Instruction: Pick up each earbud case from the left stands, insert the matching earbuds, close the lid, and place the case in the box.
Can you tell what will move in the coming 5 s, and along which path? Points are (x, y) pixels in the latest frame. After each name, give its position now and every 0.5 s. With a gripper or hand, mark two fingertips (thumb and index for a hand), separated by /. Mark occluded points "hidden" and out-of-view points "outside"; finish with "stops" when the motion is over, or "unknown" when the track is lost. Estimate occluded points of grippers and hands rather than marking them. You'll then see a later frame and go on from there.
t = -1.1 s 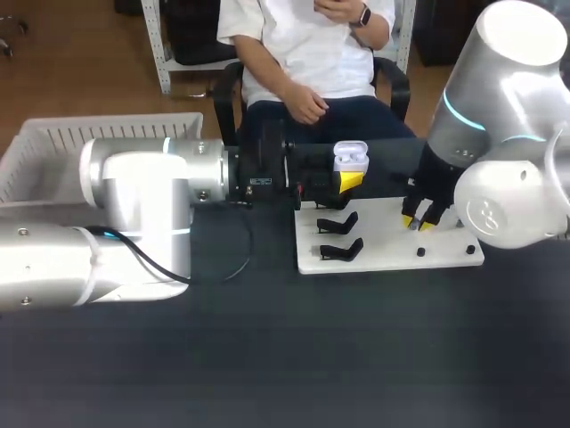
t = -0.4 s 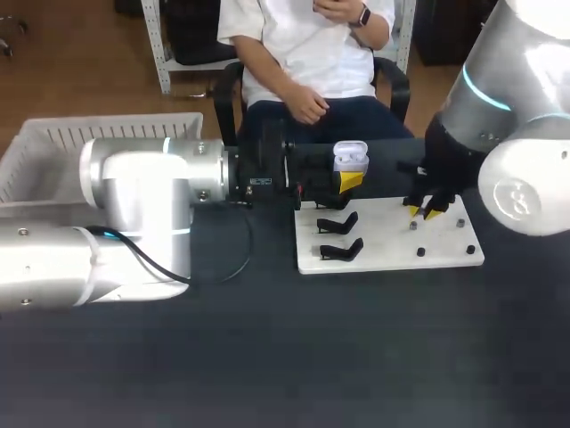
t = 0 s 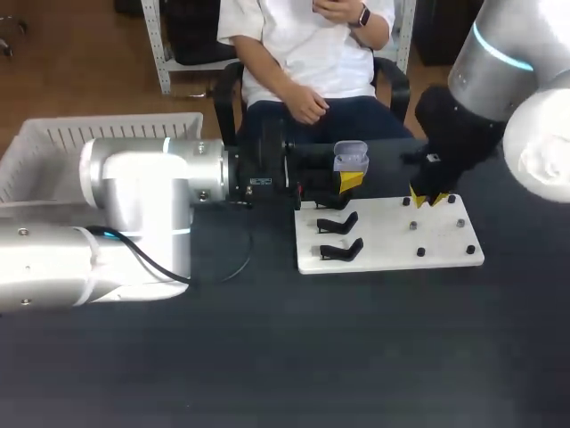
lavender earbud: (427, 201) (405, 174) (362, 159) (357, 154) (355, 154) stops
robot's right gripper: (421, 204)/(430, 204) (401, 176)/(409, 172) (359, 160)/(367, 155) (349, 152)/(357, 147) (348, 153)/(356, 148) (345, 158)/(352, 153) stops

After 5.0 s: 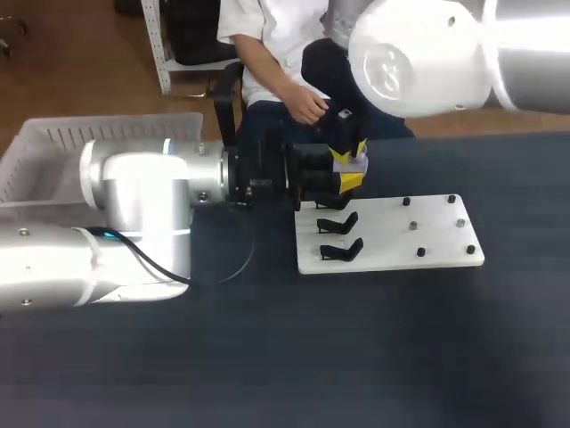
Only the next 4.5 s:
lavender earbud case: (351, 160) (351, 160) (351, 160) (351, 160) (351, 161) (347, 159) (338, 154) (234, 121) (132, 129) (124, 144)
dark smartphone: hidden hidden hidden hidden hidden hidden (337, 31) (334, 55) (329, 99) hidden
hand on the left: (328, 107)/(323, 113) (327, 107)/(323, 113) (327, 106)/(323, 113) (327, 106)/(323, 113) (326, 103)/(324, 113) (326, 103)/(324, 113) (328, 107)/(323, 113) (328, 103)/(325, 113) (330, 104)/(326, 119) (327, 144)/(319, 154)
hand on the right: outside outside outside outside outside outside (348, 31)/(326, 42) (342, 48)/(329, 67) (336, 97)/(333, 116) (343, 120)/(344, 138)
robot's left gripper: (358, 165)/(360, 175) (358, 165)/(361, 175) (359, 165)/(361, 175) (359, 164)/(361, 175) (359, 164)/(361, 175) (359, 164)/(361, 175) (346, 153)/(348, 163) (235, 113)/(239, 123) (128, 131)/(133, 140) (133, 150)/(138, 157)
robot's right gripper: (345, 160)/(352, 155) (342, 162)/(353, 154) (342, 161)/(354, 151) (338, 137)/(353, 128) (350, 137)/(366, 129) (349, 146)/(366, 138) (376, 130)/(410, 119) (391, 151)/(442, 137) (356, 161)/(407, 143) (346, 176)/(397, 159)

